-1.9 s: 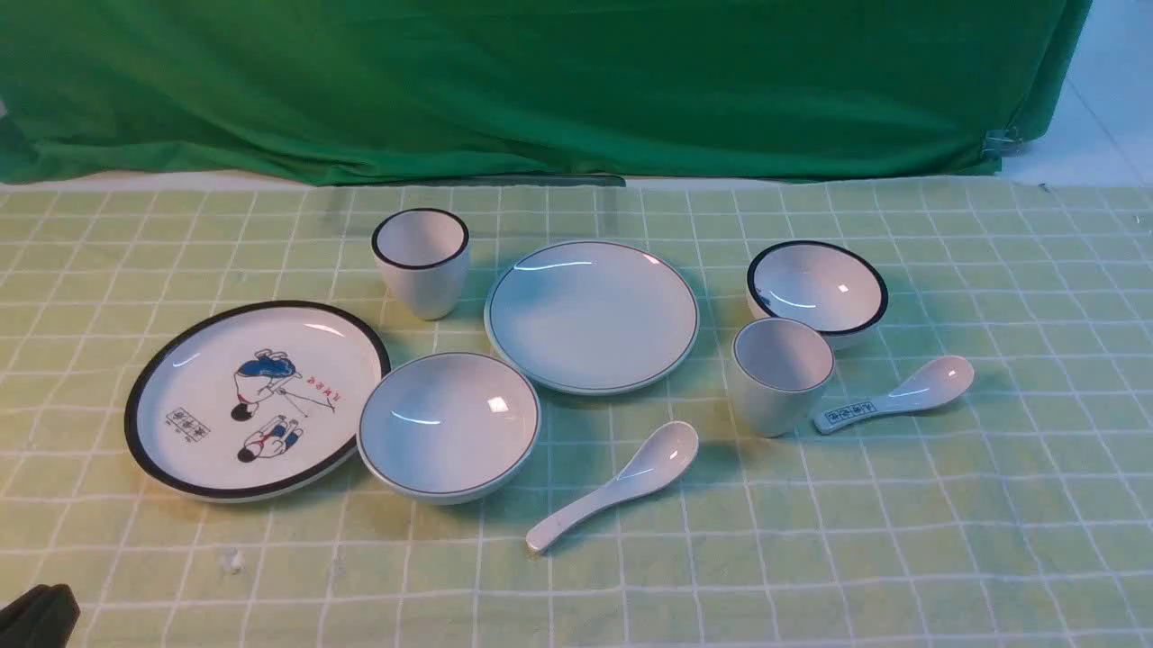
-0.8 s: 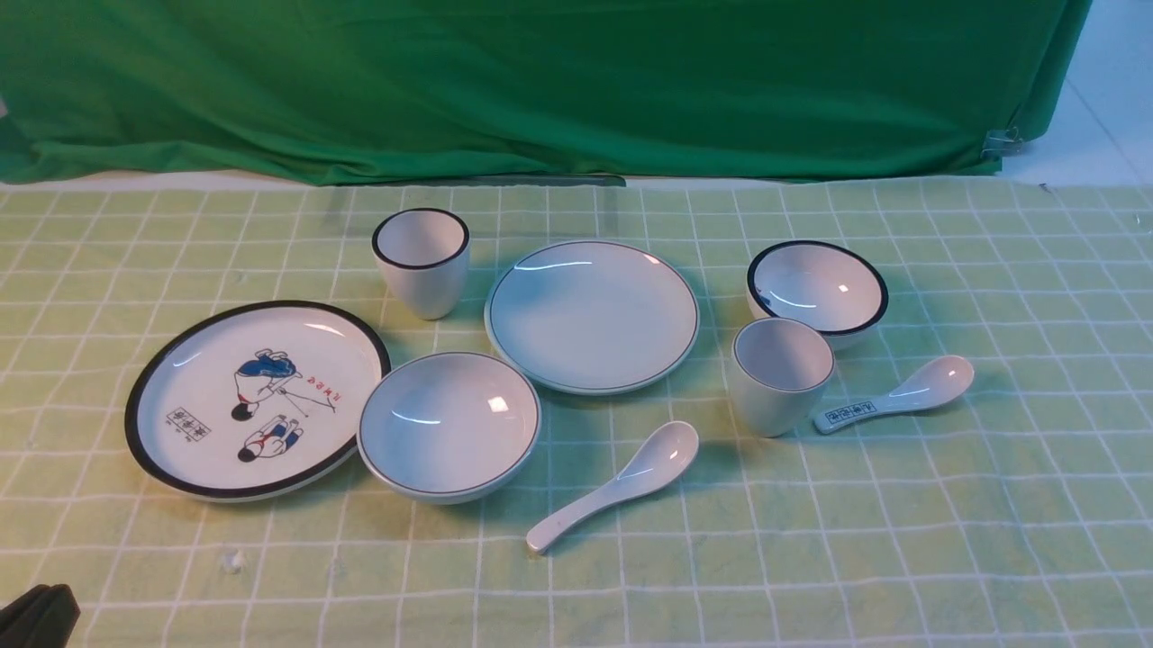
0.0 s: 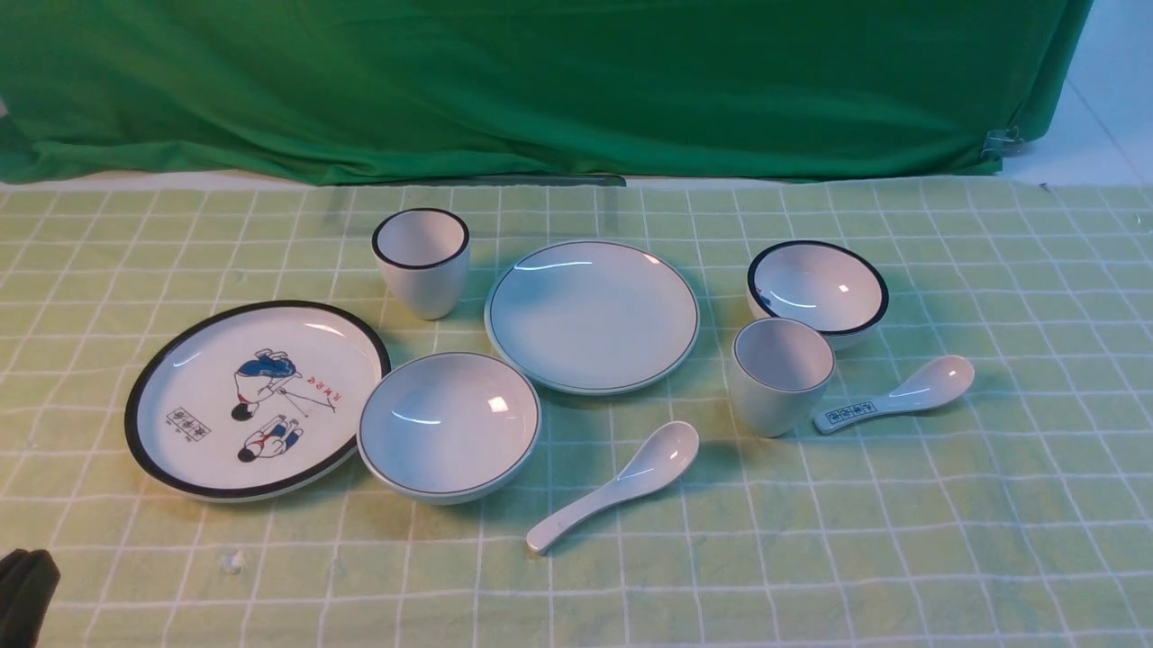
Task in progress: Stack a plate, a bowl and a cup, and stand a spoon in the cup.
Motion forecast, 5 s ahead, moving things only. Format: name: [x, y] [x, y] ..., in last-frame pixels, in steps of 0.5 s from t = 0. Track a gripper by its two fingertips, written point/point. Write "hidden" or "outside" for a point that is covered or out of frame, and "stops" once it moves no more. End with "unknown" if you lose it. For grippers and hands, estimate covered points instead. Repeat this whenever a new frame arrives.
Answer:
white bowl with thin rim line: [449, 428] [449, 428] [449, 428] [449, 428] [453, 428] [459, 427] [569, 265] [589, 284] [594, 292] stops
white cup with thin rim line: [780, 376] [780, 376] [780, 376] [780, 376] [780, 376] [780, 376] [780, 376] [780, 376] [780, 376] [780, 376] [747, 323]
robot's left gripper: [42, 573]/[45, 573] outside outside [162, 236]/[164, 235] [329, 387]/[366, 382] [380, 412]/[387, 411] [479, 253]/[483, 253] [515, 279]/[519, 278] [505, 267]/[545, 261] outside [169, 347]/[171, 348]
robot's right gripper: outside outside outside [1133, 371]/[1138, 371] [940, 475]/[945, 473] [935, 462]/[942, 459] [926, 451]/[936, 448] [921, 440]/[934, 435] [885, 453]/[915, 447] [817, 384]/[863, 380] [775, 427]/[786, 424]

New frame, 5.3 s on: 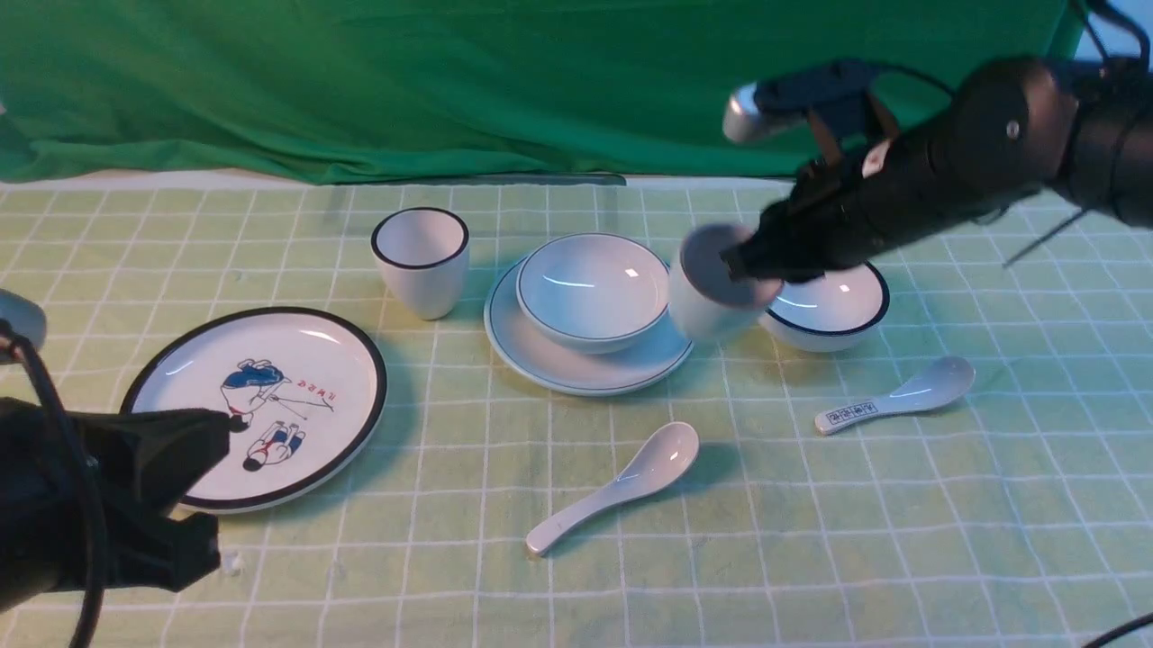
white cup with thin rim line: [722, 283] [631, 239] [611, 283] stops
plain white spoon: [625, 482] [625, 482] [625, 482] [625, 482] [625, 482] [630, 493] [599, 354] [550, 137] [566, 197] [580, 245] [580, 245]
robot's left gripper: [216, 427]/[217, 428] [230, 416]/[231, 416] [229, 416]/[231, 416] [229, 418]/[232, 418] [229, 418]/[231, 419] [229, 418]/[231, 419] [229, 418]/[231, 418] [228, 416]/[231, 416] [228, 416]/[231, 416] [222, 400]/[225, 400] [222, 399]/[225, 400]
robot's right gripper: [741, 327]/[752, 324] [619, 292]/[628, 289] [629, 319]/[648, 312] [608, 262]/[654, 242] [571, 515]/[581, 460] [595, 599]/[590, 554] [520, 419]/[526, 395] [519, 176]/[537, 162] [537, 232]/[569, 214] outside outside

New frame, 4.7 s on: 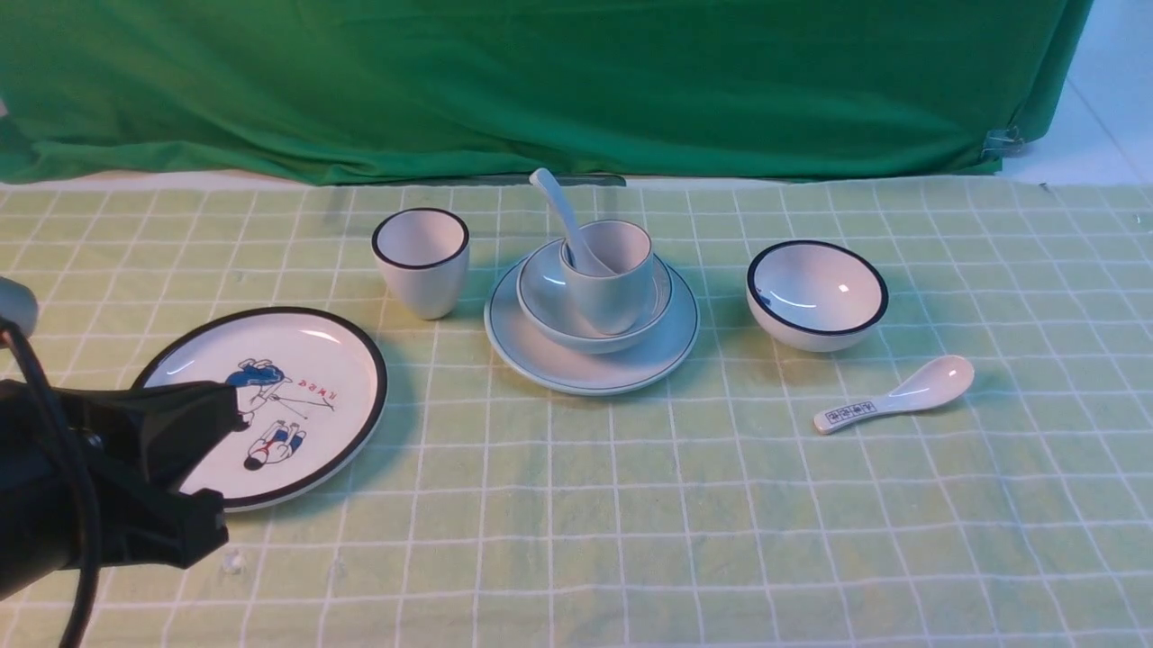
robot's left gripper: [222, 400]/[225, 400] [222, 398]/[225, 399] [222, 398]/[225, 399] [221, 398]/[225, 399] [223, 395]/[226, 396] [224, 394]/[227, 395] [98, 438]/[101, 439] [67, 597]/[70, 597] [60, 589]/[63, 589] stops
robot's right gripper: outside outside [1096, 614]/[1104, 612] outside outside outside outside outside stops

